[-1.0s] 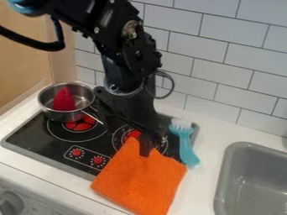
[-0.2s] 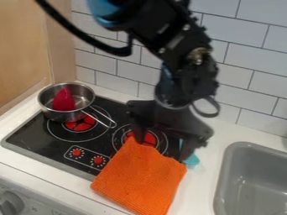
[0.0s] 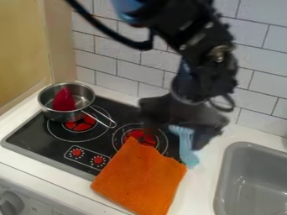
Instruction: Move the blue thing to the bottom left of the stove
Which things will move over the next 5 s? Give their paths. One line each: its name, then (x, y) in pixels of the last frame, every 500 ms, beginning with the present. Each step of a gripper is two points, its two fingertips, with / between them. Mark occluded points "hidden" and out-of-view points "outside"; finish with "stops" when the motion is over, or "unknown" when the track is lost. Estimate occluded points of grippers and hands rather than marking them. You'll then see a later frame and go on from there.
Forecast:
blue scrub brush: (185, 142) (185, 142) (185, 142) (185, 142) (187, 140) (188, 138) (191, 131) (185, 115) (154, 104) (97, 103) (67, 107)
black robot gripper: (150, 140)/(196, 150) (173, 135)/(216, 139) (182, 141)/(220, 140) (177, 142)/(210, 139) (175, 145)/(199, 142) (178, 147)/(196, 144) (180, 140)/(198, 136) (174, 124)/(191, 120) (142, 113)/(160, 109) (83, 115)/(101, 108) (53, 121)/(71, 112)

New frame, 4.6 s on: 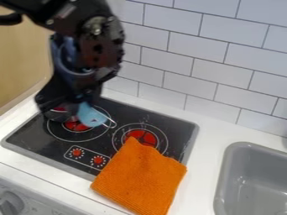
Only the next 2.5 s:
blue scrub brush: (86, 103) (62, 108) (45, 116) (39, 127) (42, 132) (44, 129)
black robot gripper: (72, 116)/(90, 108) (48, 122)/(66, 113) (31, 130)/(49, 121) (25, 142)/(43, 132) (28, 148)/(46, 138) (31, 145)/(49, 135)

